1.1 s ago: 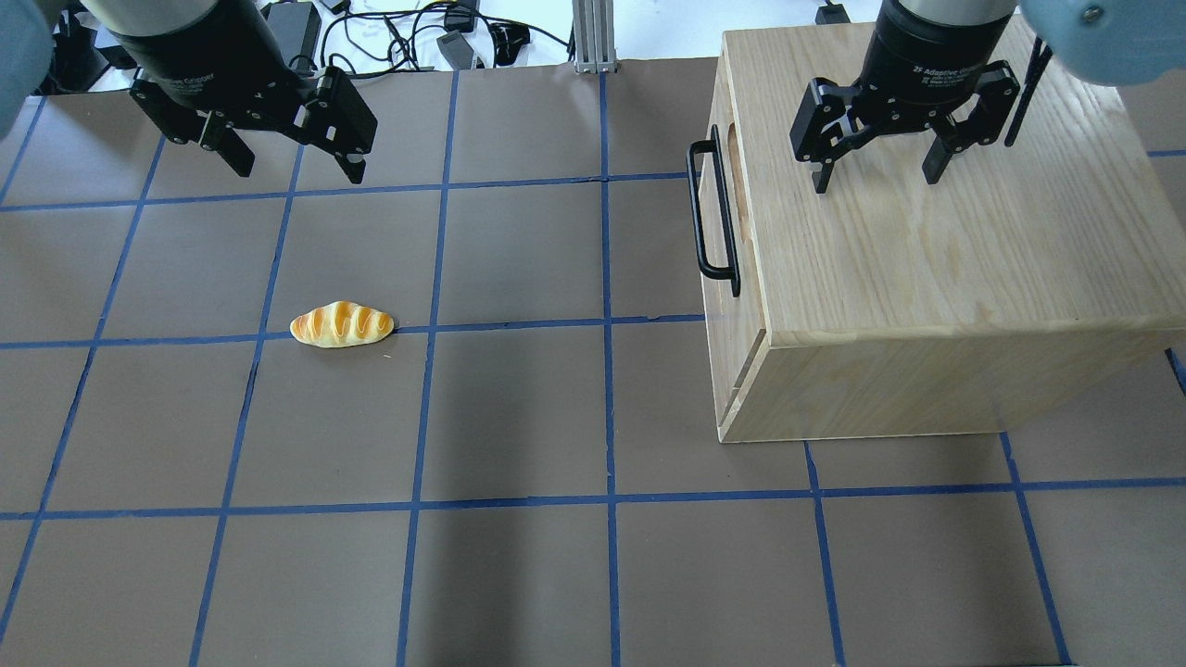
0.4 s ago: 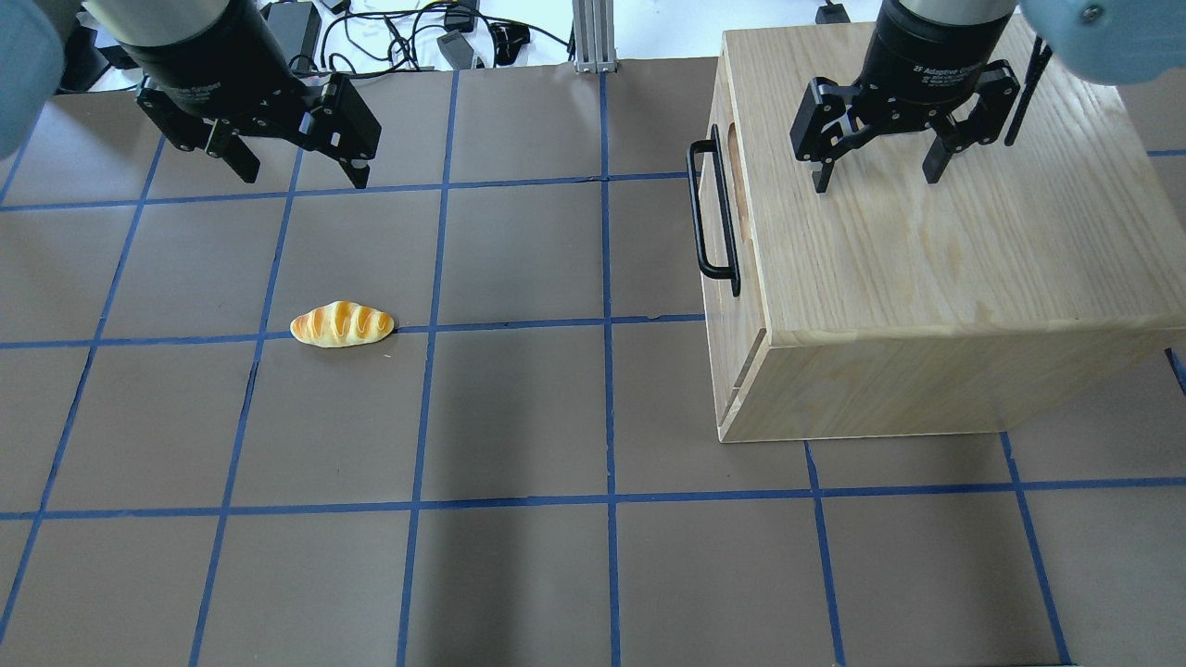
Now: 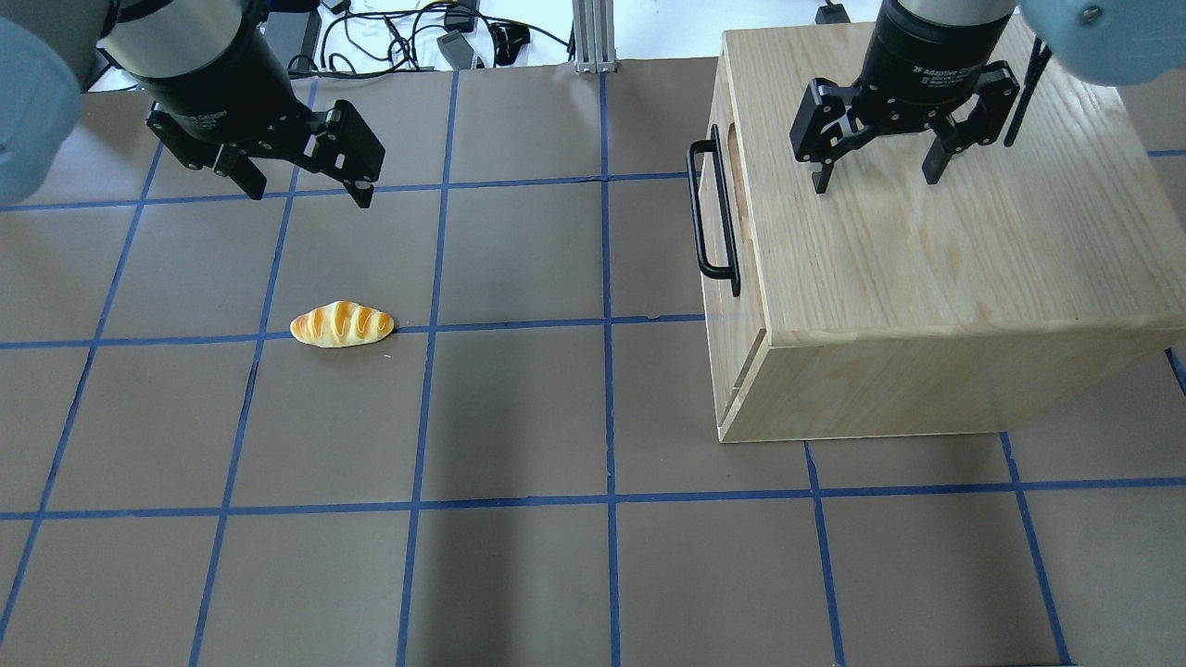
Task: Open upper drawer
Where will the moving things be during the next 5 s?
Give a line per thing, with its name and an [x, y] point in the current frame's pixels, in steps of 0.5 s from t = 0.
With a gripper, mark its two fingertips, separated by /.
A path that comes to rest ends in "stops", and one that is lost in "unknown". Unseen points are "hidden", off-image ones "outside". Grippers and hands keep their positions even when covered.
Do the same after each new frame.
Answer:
wooden upper drawer with black handle: [864, 217] [864, 217] [864, 217] [864, 217] [864, 217] [864, 217] [860, 217] [854, 217] [818, 219] [763, 221] [710, 223]
robot's left gripper: [265, 192]/[364, 199] [266, 186]/[364, 191] [318, 187]/[410, 171] [490, 165]/[569, 125] [607, 198]/[683, 157] [640, 220]/[714, 183] [636, 235]/[710, 201] [628, 239]/[703, 209] [592, 240]/[667, 217] [527, 233]/[604, 216] [470, 232]/[546, 213]

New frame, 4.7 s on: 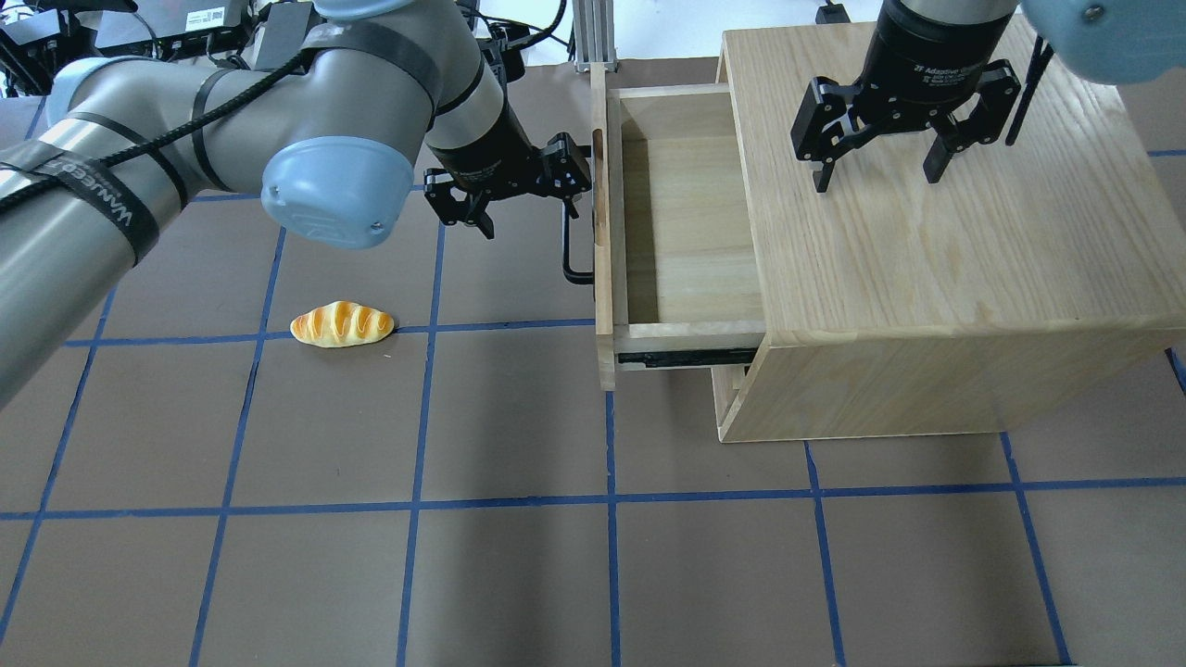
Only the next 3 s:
wooden upper drawer with black handle: [730, 222] [691, 223] [656, 224] [634, 226] stops
robot's left gripper: [495, 230]/[571, 212] [456, 238]/[532, 219] [423, 237]/[499, 216] [399, 235]/[474, 212] [369, 222]/[448, 197] [250, 198]/[345, 188] [214, 192]/[316, 187]

